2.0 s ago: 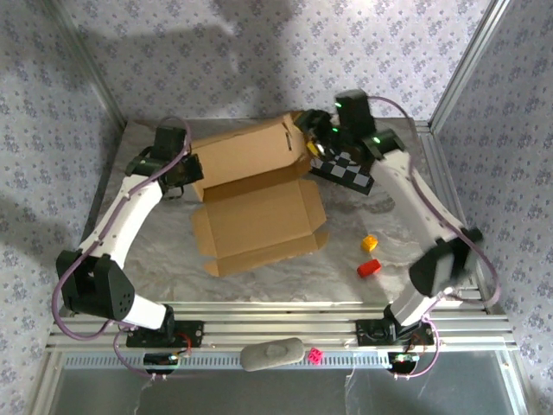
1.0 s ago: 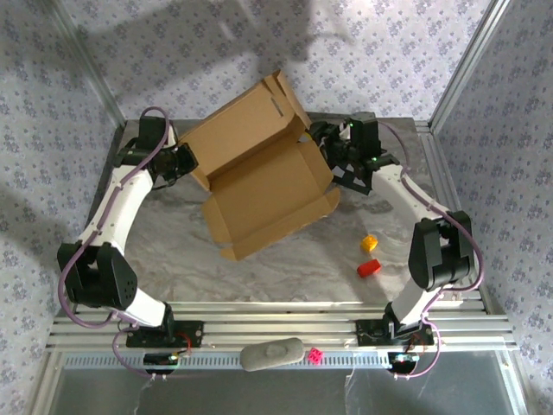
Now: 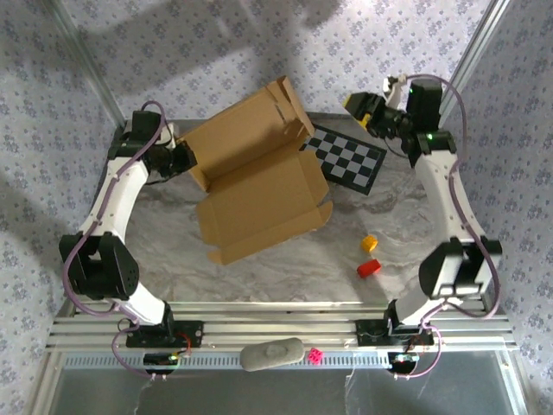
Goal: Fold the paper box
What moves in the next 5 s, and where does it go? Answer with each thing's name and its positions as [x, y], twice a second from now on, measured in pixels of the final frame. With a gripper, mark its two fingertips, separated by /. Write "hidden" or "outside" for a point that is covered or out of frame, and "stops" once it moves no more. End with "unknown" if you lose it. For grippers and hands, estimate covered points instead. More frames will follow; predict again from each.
brown cardboard box: [257, 171] [258, 179] [257, 183] [258, 183] [260, 181] [262, 181] [264, 180] [264, 179] [266, 178] stops
robot's right gripper: [343, 104]/[352, 115] [295, 110]/[303, 118] [290, 121]/[302, 126] [288, 120]/[303, 122] [282, 118]/[297, 118] [282, 126]/[302, 121] [283, 128]/[299, 122] [282, 128]/[297, 123] [282, 127]/[295, 122] [295, 122]/[296, 122] [295, 120]/[296, 120]

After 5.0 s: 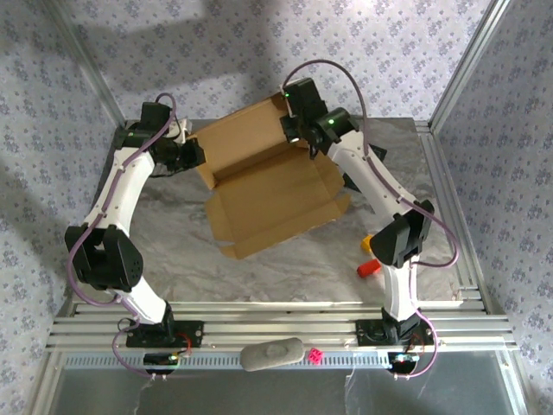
brown cardboard box: [268, 175] [268, 175] [269, 174] [269, 172] [269, 172] [270, 169] [271, 167] [271, 163] [265, 151] [255, 138] [252, 137]
robot's right gripper: [295, 121]/[296, 120] [292, 127]/[302, 123] [301, 123]/[303, 123] [298, 124]/[309, 119] [298, 110]/[320, 104] [299, 111]/[308, 108] [301, 112]/[302, 112] [289, 98]/[319, 90] [348, 115]/[372, 125] [303, 161]/[321, 173] [280, 156]/[294, 162]

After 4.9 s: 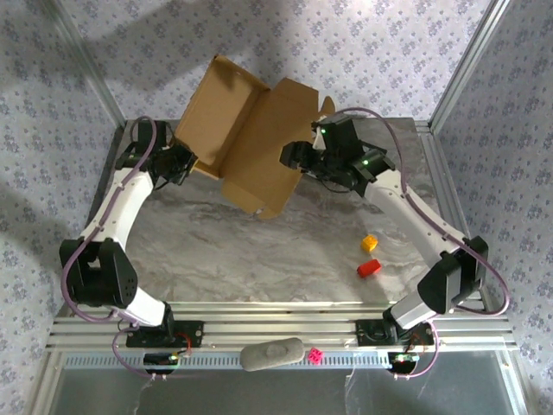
brown cardboard box: [253, 137] [247, 138] [251, 148] [251, 160] [251, 172] [253, 183] [256, 197] [264, 196] [269, 178] [274, 187] [273, 188]
robot's left gripper: [194, 163]/[194, 162] [193, 169]/[194, 167] [199, 191]/[206, 175] [203, 202]/[211, 184] [217, 220]/[225, 202] [223, 220]/[233, 200] [196, 175]/[206, 160] [216, 139]/[225, 125] [224, 137]/[240, 140] [236, 129]/[248, 146] [241, 129]/[253, 146]
robot's right gripper: [282, 158]/[297, 165] [291, 159]/[294, 160] [298, 159]/[299, 159] [302, 166]/[303, 166] [286, 175]/[286, 175] [281, 179]/[282, 179] [296, 188]/[296, 188] [309, 176]/[309, 176] [303, 163]/[303, 163] [308, 172]/[309, 171] [305, 174]/[306, 173]

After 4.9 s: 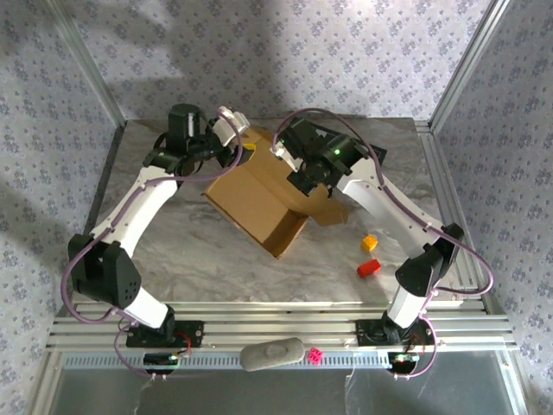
brown cardboard box: [273, 189] [271, 184] [271, 188] [271, 190] [271, 190] [271, 190] [266, 190] [263, 190] [258, 193] [257, 195] [261, 191]
robot's left gripper: [241, 129]/[253, 146] [252, 137]/[252, 137] [243, 153]/[243, 153] [234, 150]/[234, 150] [231, 157]/[231, 157] [228, 158]/[228, 158] [226, 158]/[226, 158] [223, 157]/[223, 157] [222, 158]/[222, 158] stops
robot's right gripper: [306, 174]/[306, 173] [302, 170]/[302, 169] [280, 160]/[294, 152] [361, 152]/[371, 164] [342, 168]/[348, 183] [331, 166]/[337, 182] [321, 172]/[325, 189] [311, 169]/[314, 188] [308, 175]/[310, 195] [311, 184]/[315, 206] [309, 176]/[311, 199]

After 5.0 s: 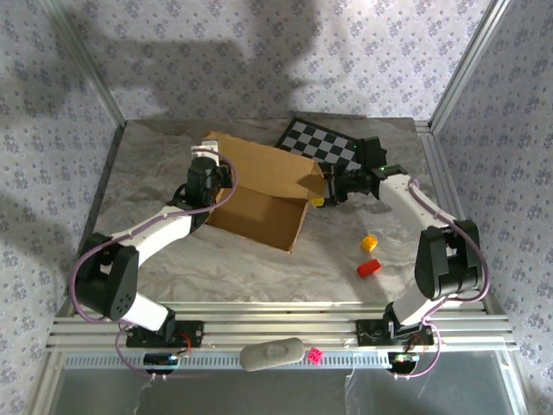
brown cardboard box: [261, 191] [260, 186] [260, 181] [262, 177] [261, 172] [258, 170] [258, 170] [258, 169] [259, 171] [259, 177] [257, 187]
robot's left gripper: [221, 161]/[221, 161] [216, 163]/[216, 163] [214, 166]/[214, 166] [216, 175]/[216, 175] [213, 173]/[213, 173] [209, 172]/[209, 172] [209, 175]/[209, 175] [211, 170]/[211, 170] [212, 171]/[212, 171] [212, 165]/[212, 165] [216, 169]/[216, 169]
robot's right gripper: [309, 177]/[311, 200] [319, 179]/[318, 190] [314, 167]/[314, 167] [299, 159]/[297, 166] [316, 147]/[327, 155] [307, 156]/[323, 145] [298, 129]/[312, 118] [285, 133]/[292, 126] [289, 134]/[289, 133] [299, 146]/[299, 146] [304, 164]/[305, 165]

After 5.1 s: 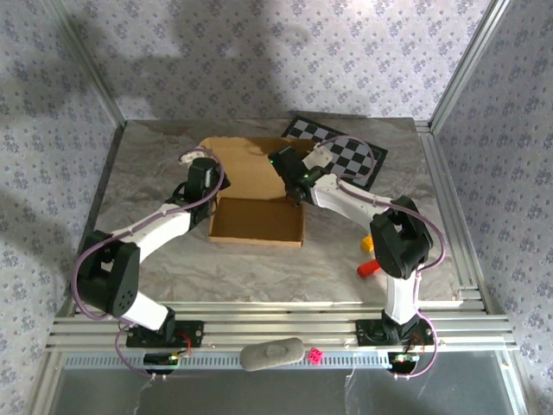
brown cardboard box: [257, 189] [262, 182] [262, 182] [261, 183] [259, 183] [258, 183] [257, 183] [254, 185] [249, 188] [243, 191] [247, 198]
robot's left gripper: [216, 170]/[216, 170] [212, 177]/[212, 177] [214, 175]/[214, 175] [212, 175]/[212, 175] [213, 173]/[213, 173] [213, 172]/[213, 172] [213, 171]/[213, 171] [212, 169]/[212, 169] [210, 170]/[210, 170] [204, 178]/[220, 170] [153, 167]/[162, 150]
robot's right gripper: [304, 167]/[305, 167] [306, 143]/[328, 156] [337, 107]/[349, 125] [299, 138]/[307, 157] [298, 143]/[303, 164] [298, 146]/[301, 166] [296, 148]/[297, 163] [295, 155]/[296, 164] [294, 161]/[294, 164] [291, 173]/[291, 174] [292, 176]/[292, 176]

